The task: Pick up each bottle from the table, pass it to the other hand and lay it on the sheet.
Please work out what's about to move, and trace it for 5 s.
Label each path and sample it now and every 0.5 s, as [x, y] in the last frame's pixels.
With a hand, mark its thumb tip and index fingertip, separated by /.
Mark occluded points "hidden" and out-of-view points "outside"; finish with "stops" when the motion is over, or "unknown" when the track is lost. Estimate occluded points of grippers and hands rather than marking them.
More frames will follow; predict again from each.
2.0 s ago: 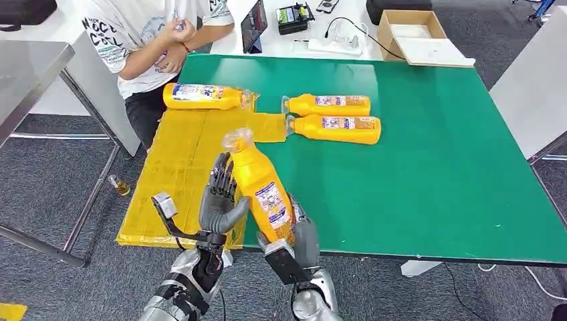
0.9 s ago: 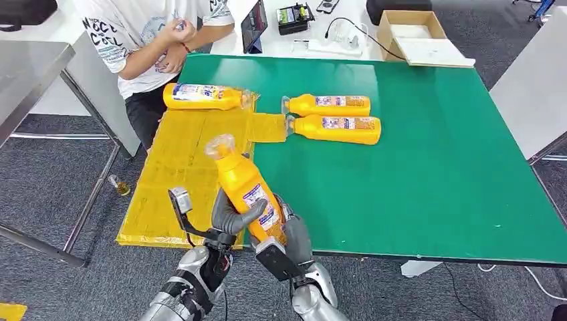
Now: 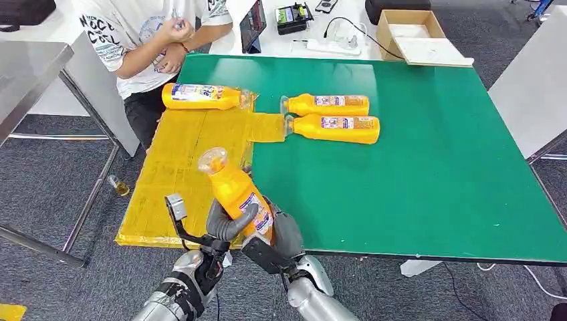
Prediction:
orange detergent bottle: [239, 199] [239, 198] [235, 183] [209, 157] [174, 152] [172, 175] [187, 182] [196, 190] stops
orange detergent bottle: [336, 129] [336, 129] [342, 155] [350, 190] [355, 204] stops
left robot hand: [256, 207]/[237, 176] [255, 205]/[237, 175] [250, 186]/[225, 160] [228, 161]/[200, 130] [195, 161]/[183, 122] [187, 184]/[192, 150] [198, 193]/[208, 162] [213, 204]/[222, 165] [230, 208]/[229, 165] [212, 177]/[179, 138] [192, 159]/[134, 126]
right robot hand: [245, 235]/[263, 197] [244, 234]/[262, 192] [245, 229]/[268, 182] [272, 213]/[296, 161] [313, 203]/[343, 137] [322, 213]/[366, 126] [320, 213]/[362, 126] [315, 213]/[349, 125] [317, 213]/[347, 129] [290, 204]/[323, 140] [299, 202]/[326, 153]
human hand on the left: [182, 19]/[189, 23] [264, 86]/[270, 100] [303, 140]/[307, 156] [311, 174]/[310, 188] [286, 123]/[286, 134] [207, 14]/[216, 19] [198, 18]/[206, 24] [199, 24]/[207, 30] [201, 25]/[208, 31] [195, 25]/[202, 31] [182, 82]/[180, 94]
human hand on the right: [165, 56]/[157, 67] [174, 52]/[166, 62] [181, 52]/[174, 62] [186, 52]/[179, 62] [189, 51]/[181, 60] [174, 58]/[166, 69] [173, 56]/[166, 69] [173, 58]/[165, 70] [174, 60]/[165, 71] [173, 59]/[165, 70] [170, 55]/[164, 66]

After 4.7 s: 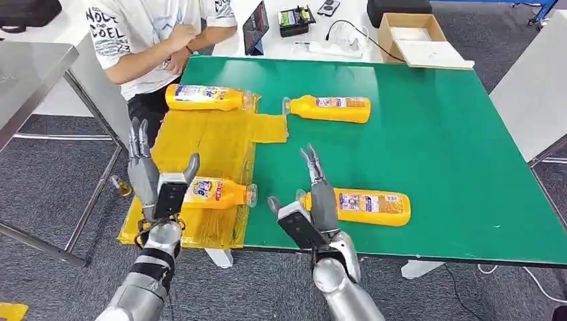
orange detergent bottle: [198, 192] [198, 192] [196, 180] [195, 158] [194, 136] [198, 118] stops
orange detergent bottle: [356, 206] [356, 205] [355, 205] [355, 205] [351, 204] [332, 199] [316, 195] [315, 196] [318, 197] [303, 168] [364, 132]
left robot hand: [196, 155]/[145, 121] [189, 162]/[127, 129] [195, 168]/[130, 133] [209, 172]/[148, 134] [223, 175]/[165, 135] [234, 175]/[179, 135] [236, 174]/[182, 134] [237, 173]/[183, 132] [240, 175]/[188, 134] [237, 179]/[186, 138] [229, 182]/[180, 147]
right robot hand: [270, 198]/[307, 146] [318, 205]/[339, 158] [350, 214]/[362, 167] [372, 224]/[379, 175] [384, 231]/[388, 181] [359, 225]/[362, 175] [344, 219]/[346, 172] [346, 215]/[342, 179] [347, 217]/[345, 182] [326, 204]/[339, 166] [365, 180]/[399, 150]
human hand on the left: [190, 25]/[197, 31] [177, 120]/[169, 136] [169, 149]/[156, 170] [164, 133]/[152, 157] [162, 117]/[152, 141] [164, 113]/[155, 130] [146, 159]/[142, 171] [153, 150]/[149, 161] [157, 144]/[152, 157] [159, 139]/[154, 153] [162, 133]/[157, 147]

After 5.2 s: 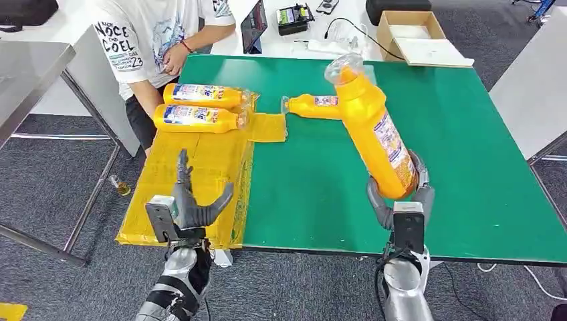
orange detergent bottle: [375, 131] [325, 153] [275, 175] [249, 188] [250, 189] [247, 189] [250, 188] [239, 171] [208, 143] [190, 133] [189, 158]
orange detergent bottle: [328, 107] [328, 107] [328, 107] [328, 107] [332, 111] [340, 135] [345, 183] [348, 205] stops
left robot hand: [231, 184]/[184, 150] [246, 193]/[215, 153] [260, 201]/[245, 155] [267, 206]/[261, 156] [263, 203]/[258, 159] [264, 200]/[260, 164] [268, 198]/[260, 163] [260, 180]/[240, 152] [233, 153]/[197, 132] [211, 148]/[180, 116] [203, 173]/[194, 136]
right robot hand: [371, 180]/[408, 152] [331, 200]/[362, 167] [291, 220]/[316, 183] [268, 233]/[290, 193] [268, 233]/[290, 195] [263, 234]/[286, 193] [260, 238]/[287, 191] [262, 235]/[284, 186] [286, 226]/[299, 172] [305, 211]/[342, 152] [298, 198]/[359, 141]
human hand on the left: [163, 131]/[158, 145] [165, 101]/[163, 115] [166, 70]/[169, 84] [204, 56]/[212, 67] [277, 82]/[285, 90] [305, 125]/[303, 141] [304, 166]/[302, 184] [279, 119]/[283, 133] [208, 39]/[217, 46] [180, 17]/[189, 22] [191, 17]/[200, 23]
human hand on the right: [167, 53]/[162, 66] [164, 50]/[160, 63] [162, 47]/[159, 59] [161, 42]/[158, 54] [168, 41]/[162, 53] [176, 47]/[170, 58] [180, 49]/[174, 60] [176, 50]/[171, 60] [169, 52]/[163, 63] stops

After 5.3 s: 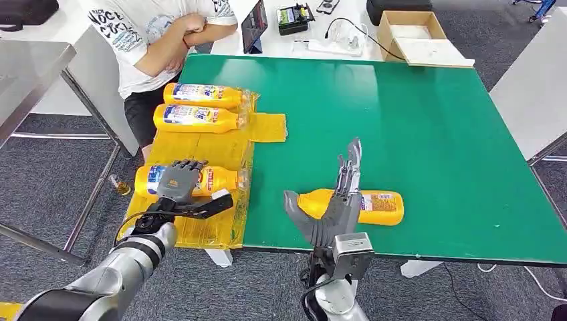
left robot hand: [202, 195]/[206, 162] [213, 198]/[213, 160] [224, 202]/[220, 158] [216, 189]/[195, 149] [203, 173]/[163, 138] [190, 157]/[131, 126] [204, 164]/[147, 129] [224, 174]/[173, 134] [236, 172]/[189, 130] [248, 171]/[204, 126] [252, 172]/[210, 126]
right robot hand: [287, 192]/[356, 139] [280, 194]/[345, 140] [273, 196]/[334, 140] [282, 201]/[332, 146] [296, 206]/[333, 153] [309, 212]/[334, 161] [334, 214]/[353, 164] [361, 216]/[372, 168] [378, 219]/[379, 174] [395, 221]/[385, 180] [382, 220]/[374, 176]

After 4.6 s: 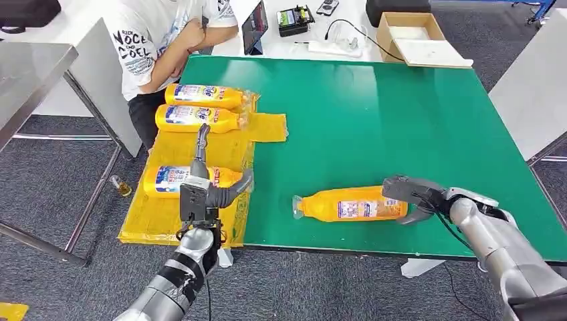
orange detergent bottle: [196, 182] [196, 182] [196, 182] [196, 182] [196, 182] [194, 168] [192, 154] [190, 145] stops
orange detergent bottle: [353, 205] [334, 203] [323, 202] [323, 200] stops
left robot hand: [251, 171]/[207, 125] [253, 172]/[211, 127] [254, 172]/[212, 129] [252, 173]/[209, 132] [250, 173]/[206, 136] [254, 173]/[212, 133] [258, 174]/[217, 130] [260, 174]/[220, 129] [259, 175]/[219, 130] stops
right robot hand: [399, 222]/[386, 181] [378, 220]/[371, 175] [367, 215]/[363, 167] [368, 205]/[363, 155] [370, 194]/[364, 143] [343, 208]/[333, 158] [316, 222]/[301, 173] [303, 229]/[287, 180] [316, 223]/[301, 174] [328, 218]/[316, 170] [335, 217]/[324, 173]
human hand on the left: [197, 20]/[204, 27] [196, 19]/[203, 27] [193, 18]/[200, 25] [187, 16]/[194, 21] [181, 13]/[188, 18] [172, 51]/[172, 62] [163, 89]/[156, 106] [157, 120]/[148, 138] [156, 134]/[150, 146] stops

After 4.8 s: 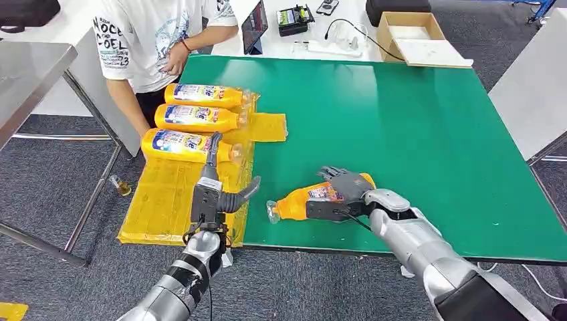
orange detergent bottle: [322, 198] [331, 196] [338, 195] [331, 175] [321, 133] [330, 136] [297, 165] [286, 164] [276, 163] [267, 167] [262, 173]
left robot hand: [259, 177]/[219, 134] [259, 177]/[219, 134] [260, 177]/[220, 134] [260, 177]/[219, 134] [257, 179]/[217, 136] [260, 180]/[225, 135] [268, 185]/[253, 135] [273, 186]/[256, 142] [277, 186]/[259, 149] [278, 186]/[257, 155] [276, 185]/[252, 160]
right robot hand: [331, 218]/[319, 171] [340, 215]/[332, 175] [348, 213]/[342, 177] [339, 197]/[343, 160] [321, 164]/[346, 127] [323, 168]/[353, 134] [293, 197]/[318, 162] [286, 198]/[307, 161] [278, 199]/[296, 160] [271, 202]/[287, 163] [267, 206]/[283, 168]
human hand on the left: [156, 135]/[151, 148] [156, 134]/[151, 147] [157, 130]/[150, 144] [160, 121]/[153, 135] [166, 117]/[161, 129] stops

